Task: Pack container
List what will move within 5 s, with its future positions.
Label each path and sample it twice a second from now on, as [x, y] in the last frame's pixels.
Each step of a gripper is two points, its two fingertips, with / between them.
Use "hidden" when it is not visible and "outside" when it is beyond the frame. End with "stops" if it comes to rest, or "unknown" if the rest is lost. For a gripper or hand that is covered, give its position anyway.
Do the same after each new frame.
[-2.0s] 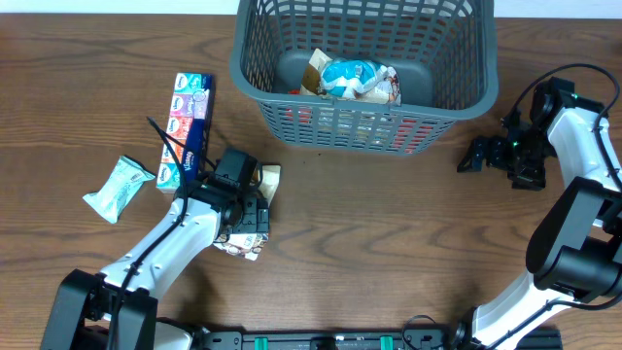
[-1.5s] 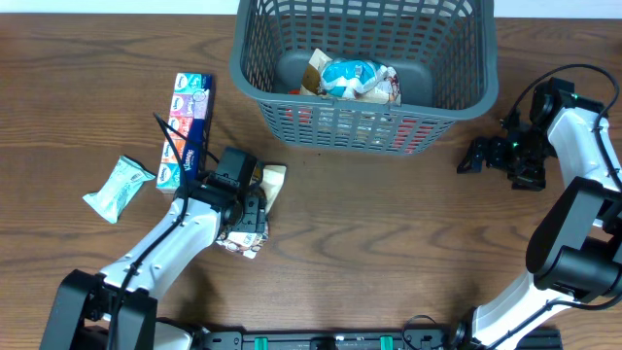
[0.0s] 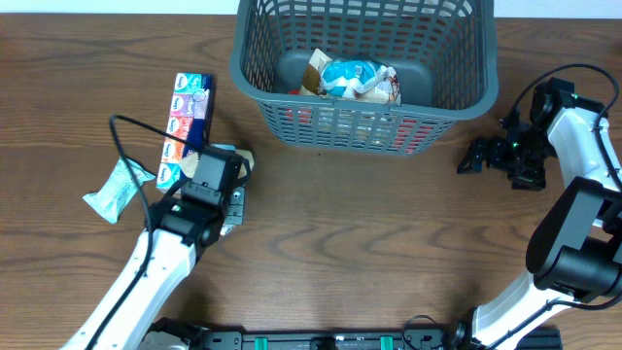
cream and brown snack pouch: [216, 187] [192, 145] [172, 97] [170, 37] hidden hidden [339, 31] [340, 61] [338, 75] [338, 111] [338, 111]
robot's left gripper: [217, 192]/[218, 192] [194, 170]/[195, 170] [176, 115]/[177, 115] [177, 48]/[178, 49] outside outside [322, 33]/[323, 34] [322, 63]/[323, 63] [316, 48]/[328, 75] [309, 45]/[326, 79] [271, 8]/[303, 46]

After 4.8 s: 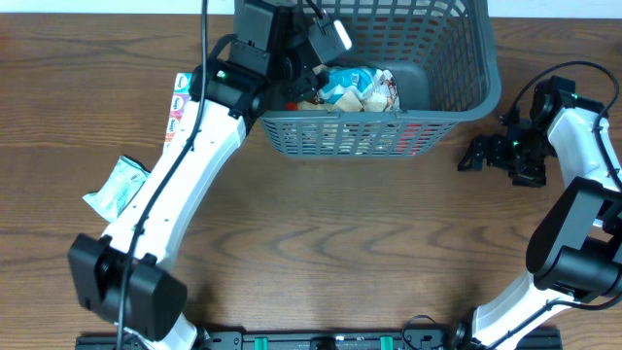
robot's left gripper: [298, 28]/[319, 66] [179, 11]/[234, 42] [71, 77]/[136, 78] [130, 86]/[179, 89] [132, 104]/[179, 101] [142, 110]/[188, 109] [160, 115]/[204, 118] [169, 125]/[211, 128] [169, 136]/[211, 139] [163, 136]/[205, 138] [165, 141]/[206, 143]

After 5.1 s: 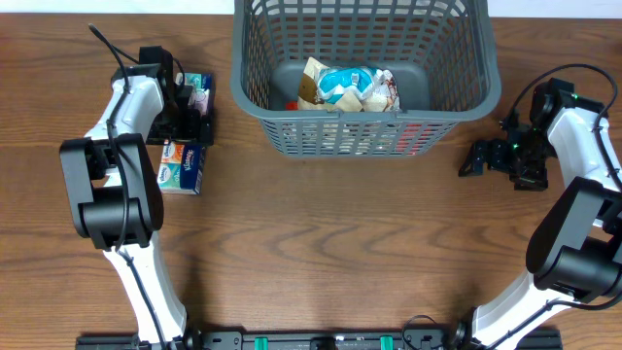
Kleenex tissue multipack: [186, 133] [184, 133] [177, 114] [160, 49] [241, 39] [310, 33] [327, 43] [333, 57] [331, 63] [328, 66] [327, 67]
robot's left gripper: [165, 141]/[206, 143] [176, 142]/[199, 142] [167, 120]/[191, 119] [149, 24]/[182, 30] [275, 12]/[301, 40] outside/[324, 11] outside/[337, 25] [315, 54]/[329, 75] [310, 49]/[334, 84] [295, 18]/[327, 59] outside
robot's right gripper: [468, 173]/[511, 186] [468, 173]/[511, 186] [468, 173]/[512, 186] [470, 165]/[513, 177] [476, 163]/[519, 175] stops

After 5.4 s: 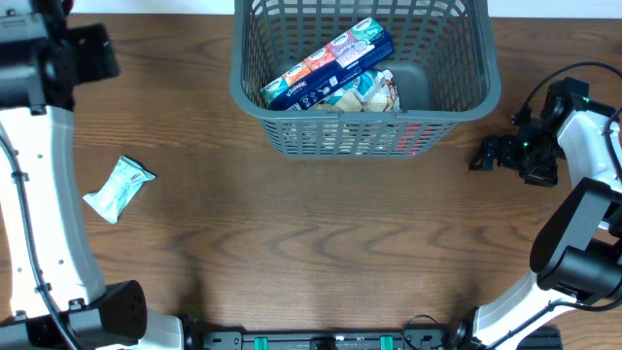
small mint green packet: [119, 189] [119, 189] [119, 189] [119, 189] [119, 189] [119, 189] [119, 189] [121, 189] [128, 180] [140, 136] [182, 53]
robot's left gripper: [17, 69]/[89, 59] [82, 150]/[142, 148] [83, 191]/[138, 194] [86, 173]/[136, 182] [82, 184]/[127, 196] [87, 175]/[130, 189] [109, 182]/[148, 195] [117, 183]/[143, 192] [128, 184]/[136, 186] [139, 139]/[147, 140] [172, 25]/[183, 29]

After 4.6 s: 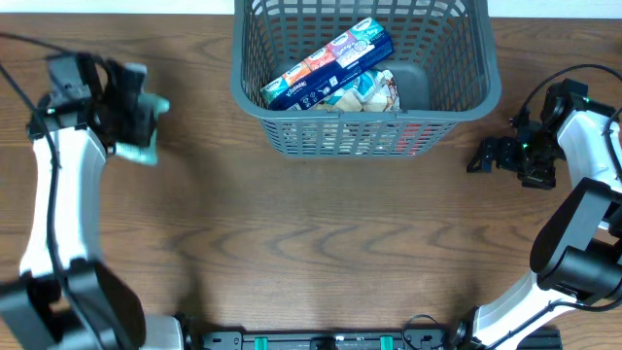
small mint green packet: [142, 127] [192, 34] [253, 15] hidden [332, 60] [332, 90] [332, 97] stops
robot's left gripper: [138, 116]/[147, 118] [189, 5]/[200, 10] outside outside [322, 53]/[326, 61] [314, 63]/[322, 86] [305, 43]/[320, 83] outside/[316, 10] outside outside/[32, 32] outside/[46, 42]
robot's right gripper: [476, 169]/[519, 182] [477, 169]/[519, 182] [477, 168]/[520, 181] [479, 163]/[523, 176] [480, 162]/[523, 175] [480, 163]/[523, 176] [480, 163]/[523, 176] [479, 163]/[523, 176] [500, 125]/[547, 136] [541, 91]/[604, 96] [533, 115]/[601, 117]

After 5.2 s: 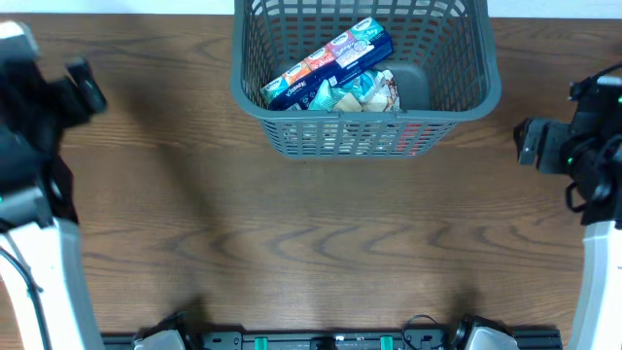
robot's left gripper: [19, 86]/[89, 74] [119, 131]/[179, 146] [121, 162]/[185, 178] [132, 187]/[194, 203] [136, 195]/[196, 210] stops
robot's right gripper: [523, 134]/[586, 141] [490, 198]/[548, 212] [457, 205]/[512, 207] [442, 212]/[492, 215] [440, 209]/[489, 212] [422, 214]/[467, 212] [429, 181]/[483, 158] [441, 196]/[502, 175] [438, 193]/[498, 182] [434, 195]/[489, 189] [436, 197]/[490, 192]

